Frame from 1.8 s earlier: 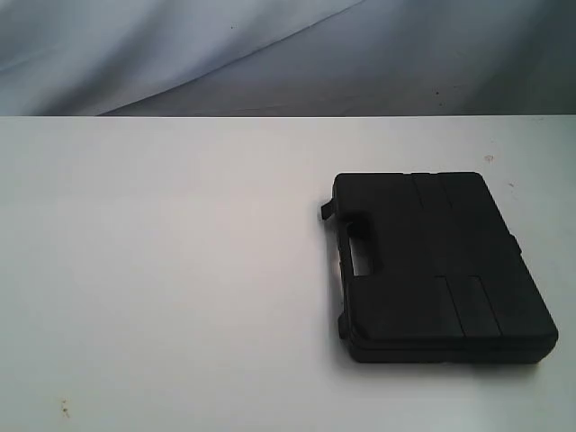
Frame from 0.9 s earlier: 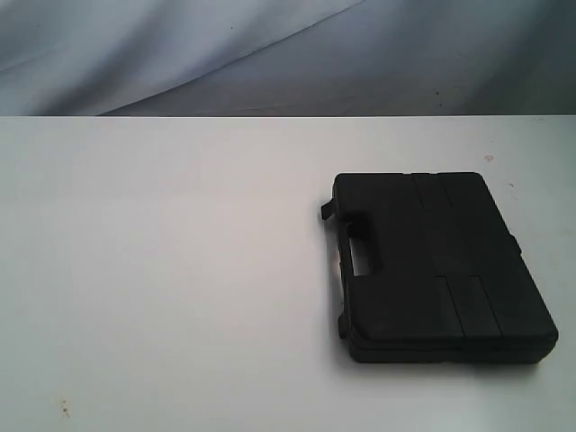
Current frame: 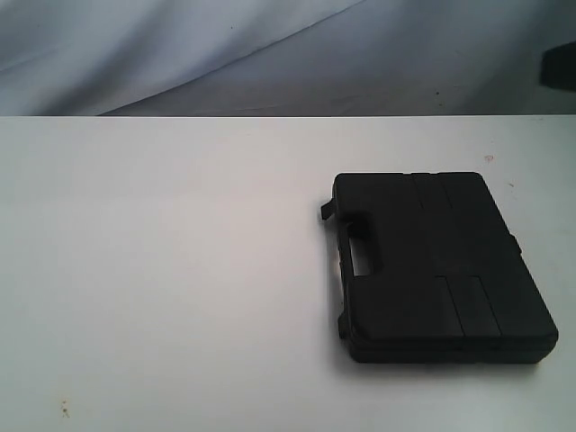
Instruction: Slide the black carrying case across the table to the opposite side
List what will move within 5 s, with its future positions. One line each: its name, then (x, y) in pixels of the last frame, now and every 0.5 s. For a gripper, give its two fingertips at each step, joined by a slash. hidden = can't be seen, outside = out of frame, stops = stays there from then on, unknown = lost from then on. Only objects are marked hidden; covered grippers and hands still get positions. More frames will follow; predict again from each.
black carrying case: (436, 265) (436, 265) (436, 265) (436, 265) (436, 265) (436, 265) (436, 265) (425, 266) (396, 260) (372, 254) (360, 250)
robot's right gripper: (557, 65)/(557, 65) (390, 149)/(390, 149) (352, 207)/(352, 207) (334, 245)/(364, 247) (331, 260)/(360, 262) (333, 270)/(359, 273) (339, 271)/(351, 272) (327, 265)/(339, 267) (302, 260)/(314, 261) (281, 255)/(292, 255) (270, 253)/(281, 254)

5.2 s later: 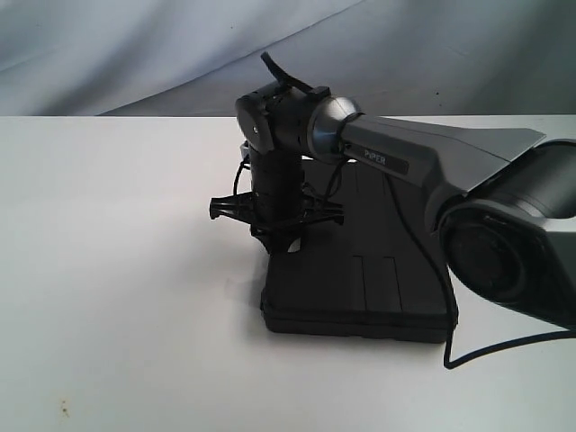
robot's right gripper: (270, 252)/(281, 253) (247, 256)/(288, 259) (245, 243)/(291, 246) (238, 189)/(289, 195) (250, 144)/(250, 144) (246, 137)/(246, 137) (334, 116)/(334, 116) (499, 145)/(499, 145) outside outside outside

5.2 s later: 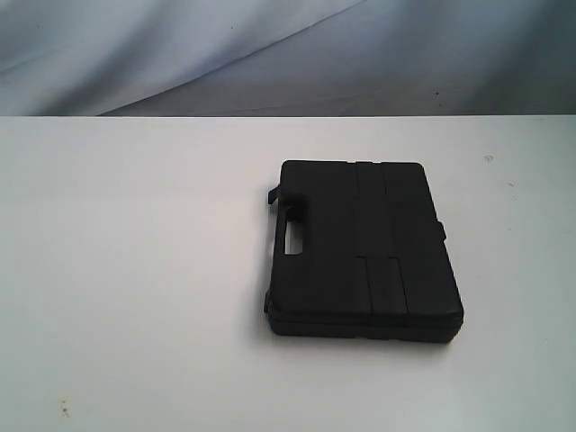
robot's left gripper: outside outside outside outside outside outside outside outside (136, 106)/(136, 106) (200, 181)/(200, 181) (275, 200)/(275, 200)

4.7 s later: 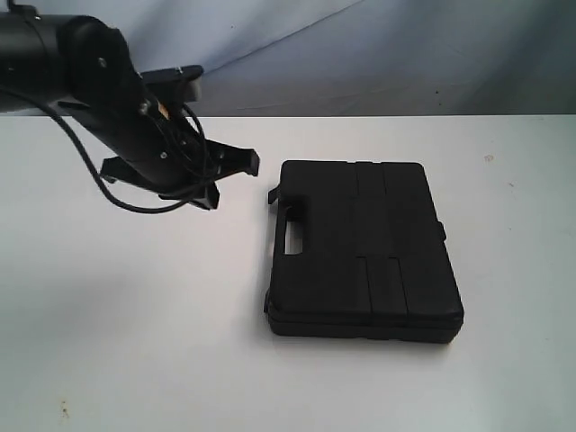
black carrying case: (363, 250) (363, 250) (363, 250) (363, 250) (363, 250) (360, 251) (357, 254) (336, 254) (274, 253) (215, 252) (189, 250)
robot's left gripper: (221, 209)/(221, 209) (280, 201)/(280, 201) (287, 209)/(302, 210) (279, 212)/(310, 214) (276, 239)/(306, 243) (284, 248)/(297, 249) (279, 250)/(291, 252) (261, 245)/(273, 246) (211, 253)/(222, 253) (145, 256)/(156, 256) (112, 254)/(124, 254)

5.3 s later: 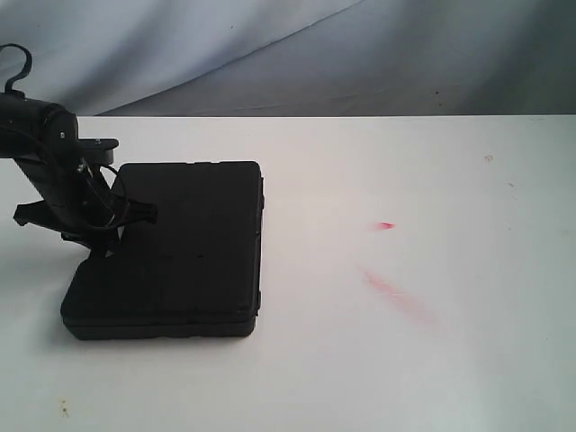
black carrying case: (175, 248) (148, 247) stops
robot's left gripper: (105, 253)/(117, 253) (79, 251)/(91, 251) (79, 251)/(91, 251) (70, 257)/(92, 258) (52, 253)/(89, 255) (39, 212)/(70, 212) (13, 186)/(13, 186) outside outside outside outside

